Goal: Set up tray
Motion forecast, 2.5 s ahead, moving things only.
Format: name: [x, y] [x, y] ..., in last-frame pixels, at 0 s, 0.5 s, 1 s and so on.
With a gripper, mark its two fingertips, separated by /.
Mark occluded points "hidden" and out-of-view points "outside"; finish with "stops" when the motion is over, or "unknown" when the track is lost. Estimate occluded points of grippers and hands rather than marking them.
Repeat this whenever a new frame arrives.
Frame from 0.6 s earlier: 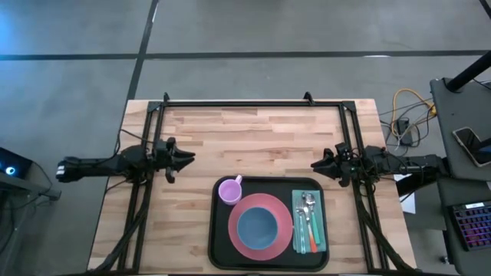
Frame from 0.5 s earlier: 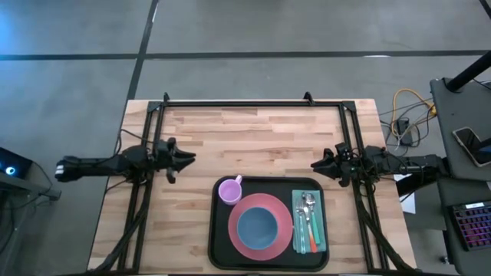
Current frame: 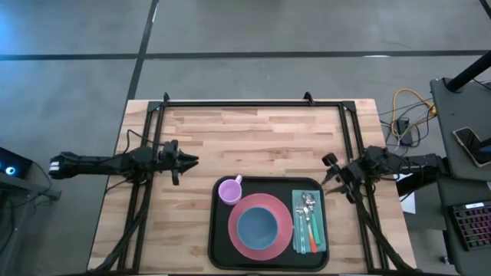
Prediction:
robot's right gripper: [324, 192]/[319, 185] [332, 202]/[327, 196] [316, 177]/[314, 170] stops

